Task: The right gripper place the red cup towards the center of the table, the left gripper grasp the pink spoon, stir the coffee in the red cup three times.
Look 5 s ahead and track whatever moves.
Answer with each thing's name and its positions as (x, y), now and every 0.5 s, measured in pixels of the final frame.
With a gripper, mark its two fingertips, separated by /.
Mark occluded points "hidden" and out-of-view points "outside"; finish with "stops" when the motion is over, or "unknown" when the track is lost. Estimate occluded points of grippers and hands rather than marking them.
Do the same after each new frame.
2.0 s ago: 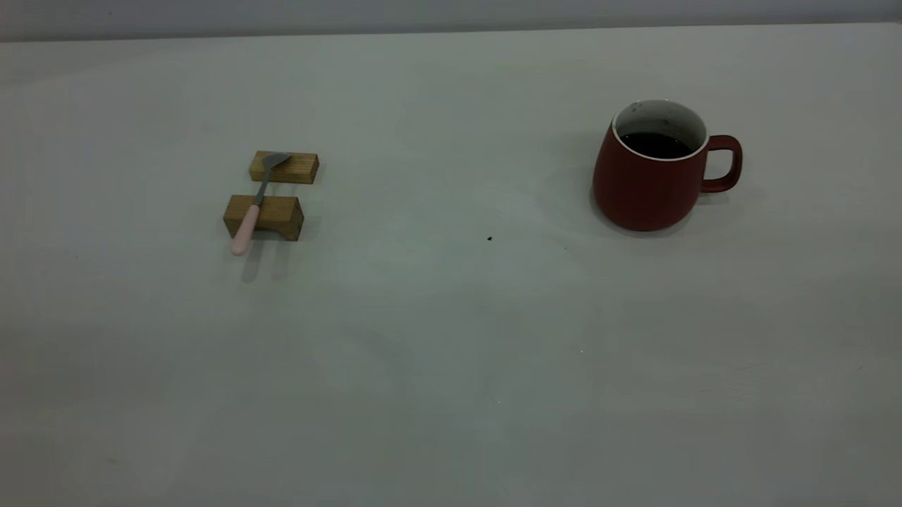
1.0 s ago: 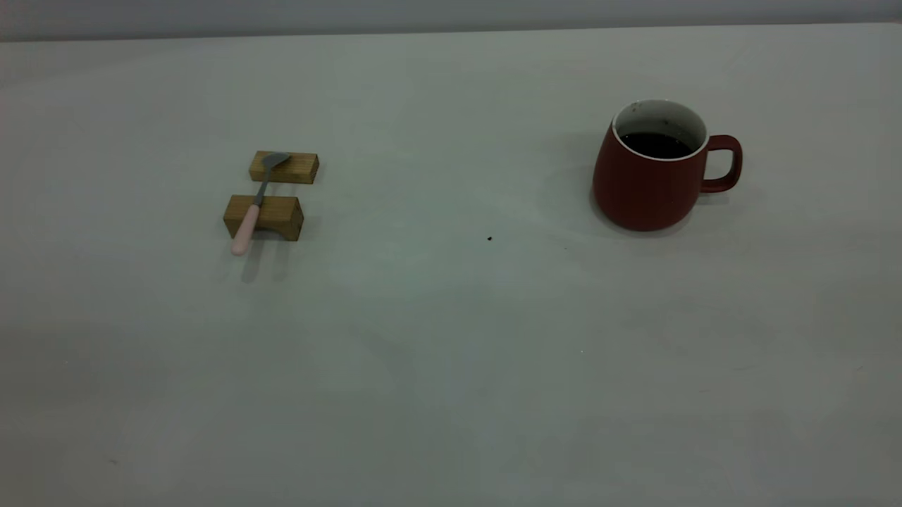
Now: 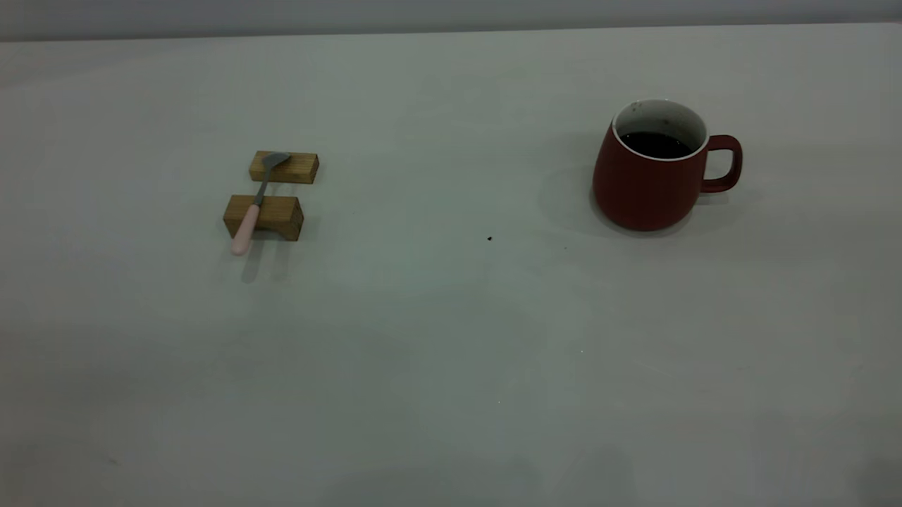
red cup: (660, 165) (660, 165) (660, 165) (660, 165) (653, 162) (561, 159) (514, 158) (486, 156) (474, 155) stops
robot's right gripper: outside outside (815, 136)/(831, 83) (747, 166)/(749, 114) (719, 194)/(719, 145) (615, 186)/(613, 138) (513, 157)/(514, 106) (493, 90)/(512, 53) outside outside outside

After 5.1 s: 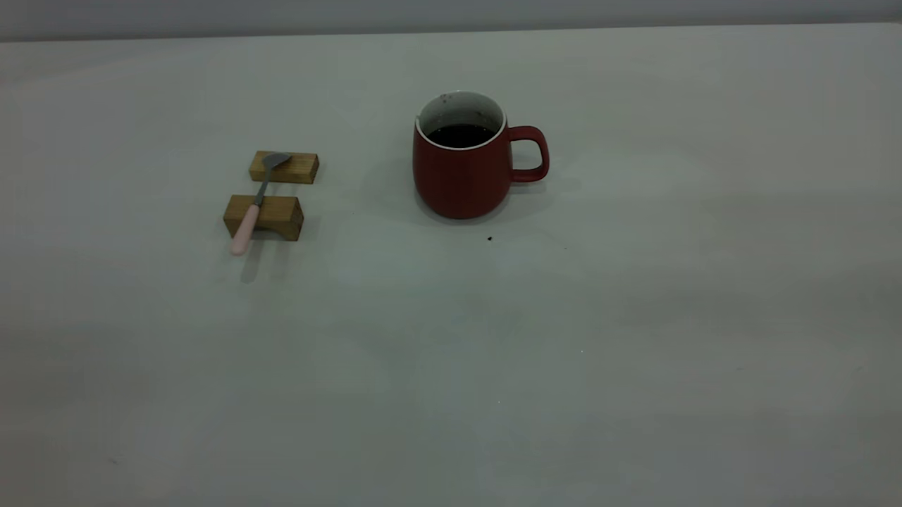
robot's left gripper: outside outside outside outside outside outside (161, 181)/(223, 176) (213, 213)/(270, 210) (216, 213)/(272, 211) (201, 222)/(258, 221) (211, 255)/(264, 254)

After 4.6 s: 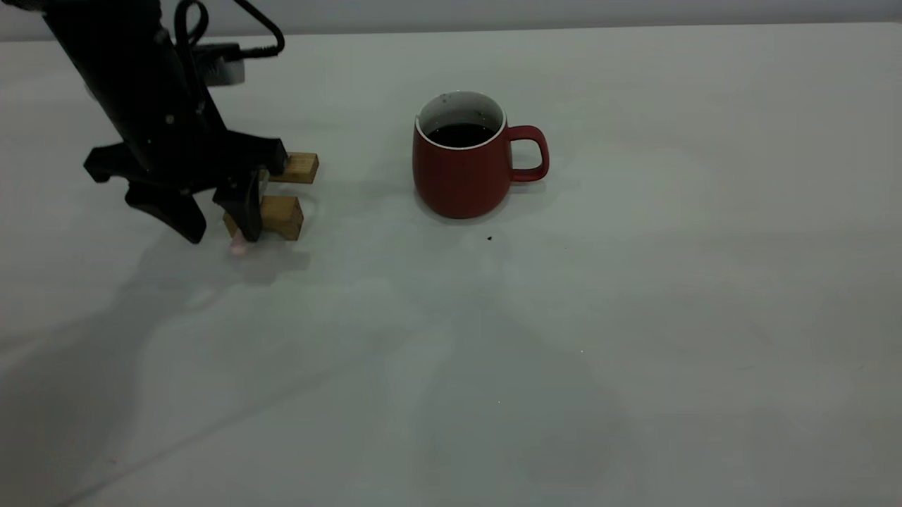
pink-handled spoon: (258, 204) (253, 203) (259, 169) (289, 61) hidden (383, 14) (415, 30) (452, 84) (449, 99) (472, 117) (472, 123)
robot's left gripper: (201, 235)/(258, 234) (216, 255)/(260, 254) (229, 250)/(244, 249) (325, 88)/(338, 74) outside outside outside (498, 30)/(492, 22) (475, 63)/(469, 56) (541, 80)/(536, 73) (487, 54)/(482, 47)

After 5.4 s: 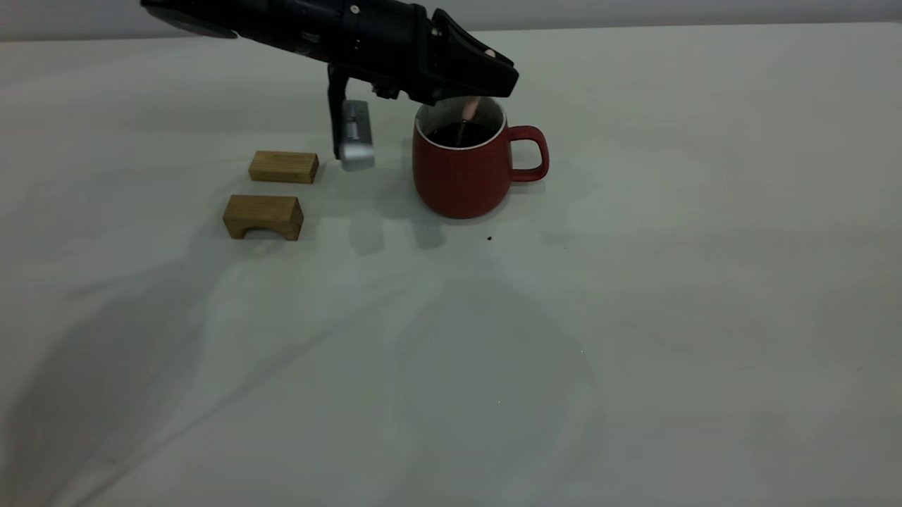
pink-handled spoon: (465, 123) (434, 111) stops
robot's left gripper: (512, 87)/(509, 81) (469, 65)/(465, 61) (479, 64)/(476, 60) (472, 108)/(477, 71) (395, 52)/outside outside outside outside outside outside outside

